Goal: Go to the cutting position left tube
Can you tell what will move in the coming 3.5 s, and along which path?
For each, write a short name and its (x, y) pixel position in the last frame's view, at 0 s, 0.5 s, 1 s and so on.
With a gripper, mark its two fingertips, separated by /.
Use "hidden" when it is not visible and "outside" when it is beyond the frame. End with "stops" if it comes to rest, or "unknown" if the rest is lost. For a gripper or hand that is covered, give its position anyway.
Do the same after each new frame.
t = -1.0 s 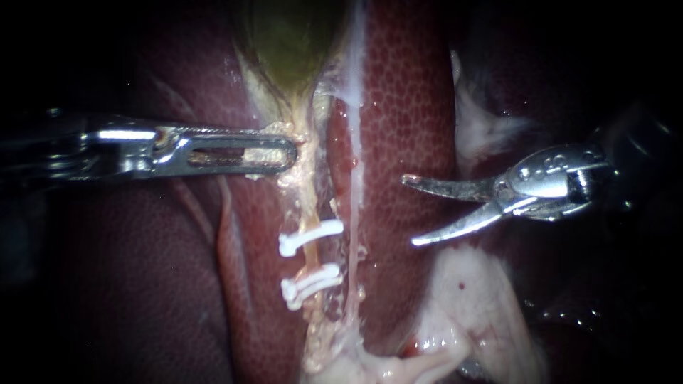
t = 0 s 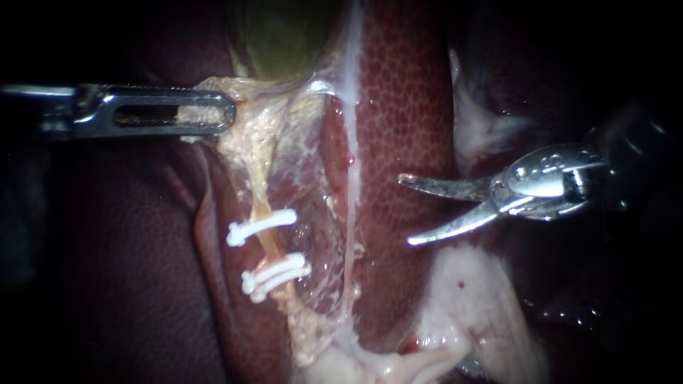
yellowish duct with white clips: (268, 229) (267, 230) (266, 231) (264, 231) (265, 232) (254, 235) stops
right gripper: (399, 178)/(409, 242) (348, 201)/(352, 260) (297, 224)/(296, 279) (272, 233)/(267, 284) (269, 235)/(260, 284) (249, 251)/(236, 300) (228, 249)/(215, 291) (219, 246)/(205, 288)

